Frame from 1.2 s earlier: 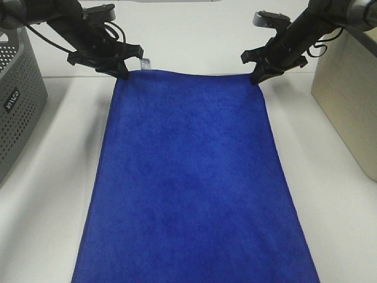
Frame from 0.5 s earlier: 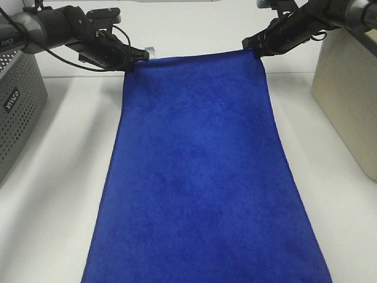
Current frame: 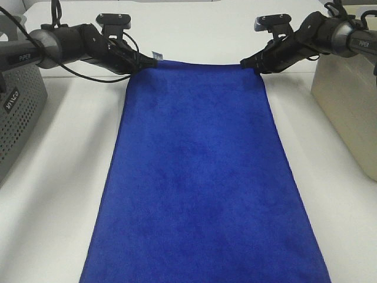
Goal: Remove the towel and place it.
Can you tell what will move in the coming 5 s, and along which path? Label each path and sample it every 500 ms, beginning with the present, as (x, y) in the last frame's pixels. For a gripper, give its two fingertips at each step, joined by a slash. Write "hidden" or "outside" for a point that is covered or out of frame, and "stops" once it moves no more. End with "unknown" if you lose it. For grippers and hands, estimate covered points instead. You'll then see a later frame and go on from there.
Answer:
left gripper: (134, 72)/(139, 68) (134, 75)/(139, 71) (134, 78)/(140, 74) (134, 76)/(147, 69) (135, 67)/(148, 58) (122, 50)/(139, 43) (64, 27)/(104, 28) outside outside outside outside
right gripper: (250, 67)/(256, 73) (250, 71)/(256, 76) (249, 72)/(256, 78) (246, 61)/(255, 68) (246, 55)/(261, 59) (255, 44)/(279, 44) (280, 5)/(318, 9) outside outside outside outside

